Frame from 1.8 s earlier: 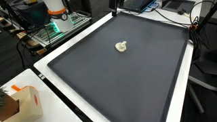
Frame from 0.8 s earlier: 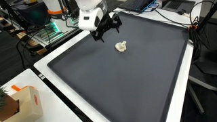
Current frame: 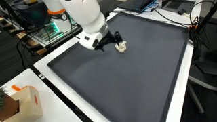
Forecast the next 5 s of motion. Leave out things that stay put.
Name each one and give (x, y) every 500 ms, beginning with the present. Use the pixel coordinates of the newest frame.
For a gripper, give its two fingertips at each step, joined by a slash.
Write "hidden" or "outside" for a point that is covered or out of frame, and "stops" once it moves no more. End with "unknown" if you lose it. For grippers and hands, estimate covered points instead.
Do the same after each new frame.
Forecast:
gripper: (104, 50)/(117, 45) (106, 53)/(120, 50) (109, 53)/(124, 51) (115, 53)/(128, 50) (121, 50)/(132, 47) (127, 47)/(134, 44) (132, 47)/(137, 44) (133, 46)/(136, 43) (132, 43)/(133, 39) (130, 40)/(130, 36) (129, 39)/(127, 34)

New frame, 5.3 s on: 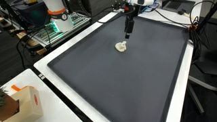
gripper: (127, 38)/(126, 32) (127, 37)/(125, 29) (125, 33)/(126, 24) (126, 28)/(128, 19) (128, 25)/(132, 16) (127, 27)/(131, 18) (121, 40)/(125, 30) (120, 46)/(124, 37) (121, 49)/(124, 41) (122, 49)/(123, 44) (122, 48)/(123, 46)

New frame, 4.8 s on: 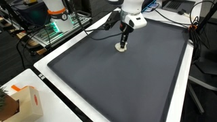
gripper: (122, 48)/(123, 46) (122, 48)/(123, 46) (122, 48)/(123, 46) (122, 50)/(124, 42) (122, 46)/(125, 37) (118, 38)/(125, 27) (110, 42)/(122, 31) (105, 45)/(118, 38) (103, 44)/(116, 40) (103, 46)/(117, 44) (105, 47)/(119, 48)

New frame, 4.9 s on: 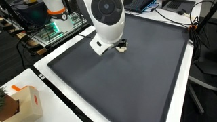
gripper: (104, 47)/(119, 47) (108, 48)/(123, 49) (112, 50)/(125, 51) (117, 49)/(128, 49) (124, 49)/(132, 48) (128, 49)/(134, 46) (128, 44)/(132, 41) (128, 41)/(130, 37) (128, 39)/(129, 34) (127, 35)/(128, 28) (127, 31)/(130, 21)

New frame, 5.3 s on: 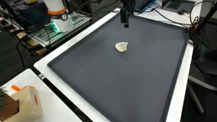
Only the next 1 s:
gripper: (127, 27)/(131, 17) (125, 21)/(131, 10) (125, 19)/(132, 8)

